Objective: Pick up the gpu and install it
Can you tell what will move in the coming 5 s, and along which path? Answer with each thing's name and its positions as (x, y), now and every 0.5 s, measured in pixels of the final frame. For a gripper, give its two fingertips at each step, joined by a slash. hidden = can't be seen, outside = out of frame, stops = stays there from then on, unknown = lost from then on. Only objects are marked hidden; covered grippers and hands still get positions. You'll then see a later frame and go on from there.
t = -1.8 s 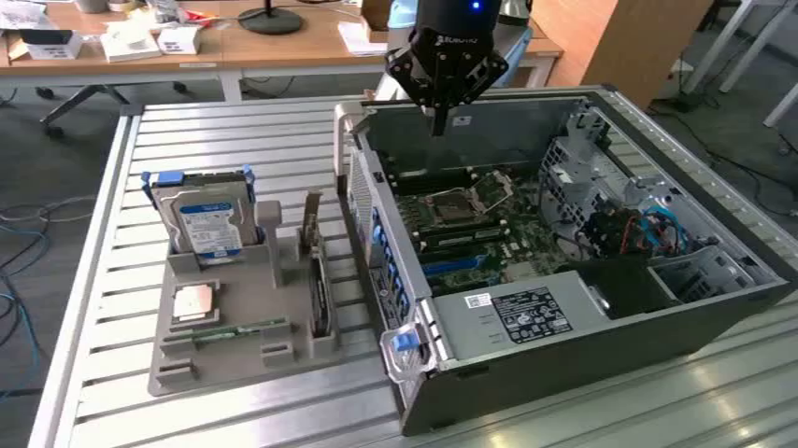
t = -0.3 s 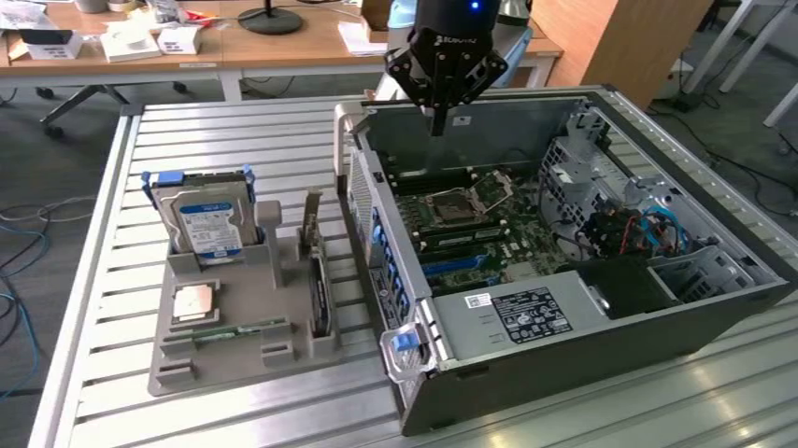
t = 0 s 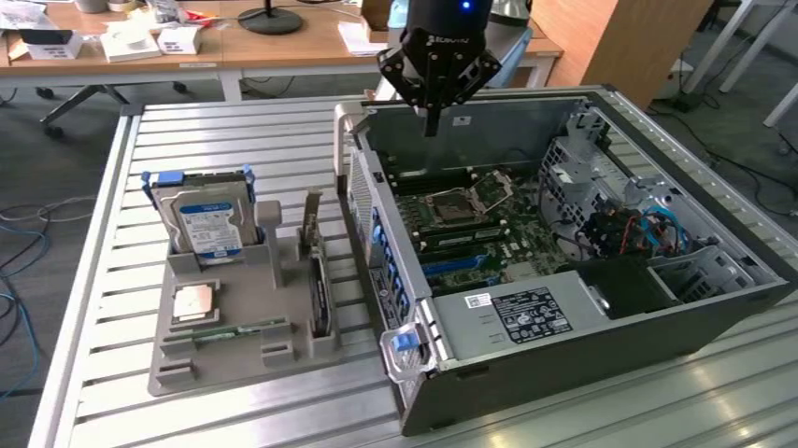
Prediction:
black two-finger gripper: (428, 134)/(434, 134) (411, 135)/(417, 135) (393, 136)/(399, 136) (375, 137)/(382, 137) (363, 137)/(369, 137) (350, 138)/(357, 138) (338, 139)/(344, 139) (325, 139)/(332, 139) (320, 146)/(327, 146) (317, 154)/(324, 154) (314, 162)/(322, 162)

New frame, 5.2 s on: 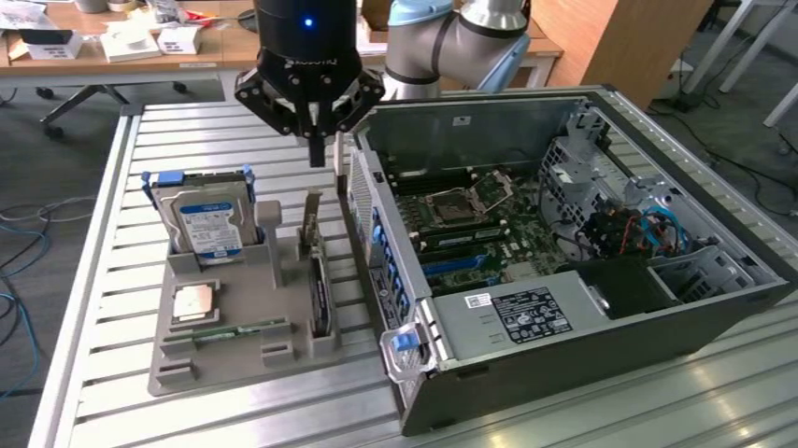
black two-finger gripper: (313, 165)/(320, 165) (312, 175)/(319, 175) (310, 183)/(317, 183) (308, 187)/(316, 187) (307, 190)/(315, 190) (307, 190)/(315, 190) (307, 190)/(315, 190) (304, 190)/(319, 190) (300, 191)/(322, 190) (297, 194)/(326, 193) (294, 198)/(329, 195)

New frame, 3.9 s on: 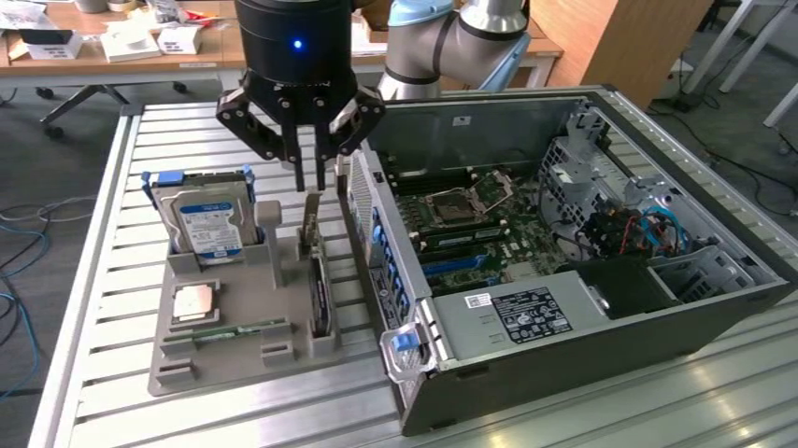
black two-finger gripper: (301, 190)/(322, 189) (297, 194)/(325, 192) (294, 197)/(328, 195) (291, 201)/(332, 198) (288, 204)/(335, 200) (287, 210)/(337, 206) (288, 217)/(337, 213) (289, 223)/(337, 219) (290, 228)/(337, 225) (291, 234)/(337, 230) (291, 239)/(337, 236)

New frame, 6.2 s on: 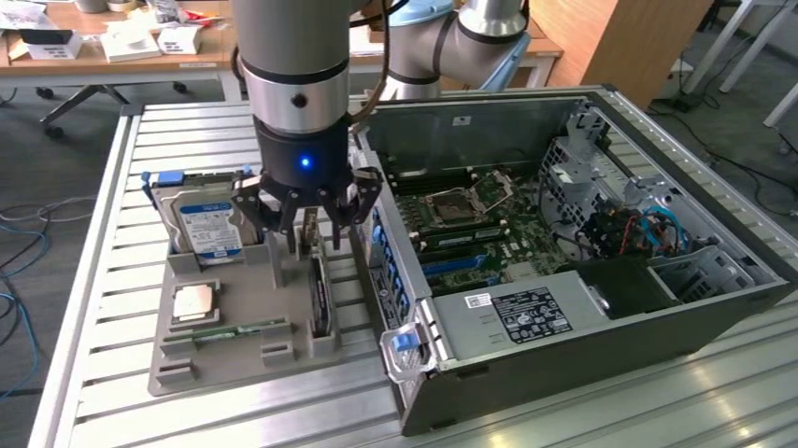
black two-finger gripper: (293, 253)/(337, 249) (294, 257)/(337, 253) (294, 262)/(337, 258) (295, 266)/(337, 262) (295, 271)/(337, 267) (296, 274)/(337, 270) (296, 277)/(337, 273) (297, 280)/(337, 276) (297, 282)/(337, 279) stops

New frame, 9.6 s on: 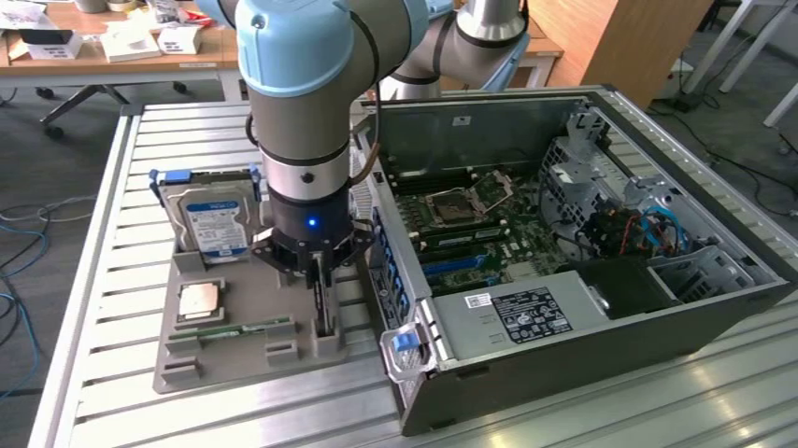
graphics card: (319, 270) (318, 263) (318, 256) (317, 249) (317, 238) (316, 224) (316, 208) (315, 195) (314, 180) (313, 163) (312, 145)
black two-finger gripper: (311, 287)/(329, 286) (310, 279)/(329, 278) (309, 270)/(328, 269) (308, 262)/(328, 261) (307, 250)/(327, 249) (306, 236)/(327, 235) (306, 220)/(327, 219) (305, 206)/(327, 204) (303, 190)/(326, 188) (301, 172)/(325, 171) (300, 155)/(325, 154)

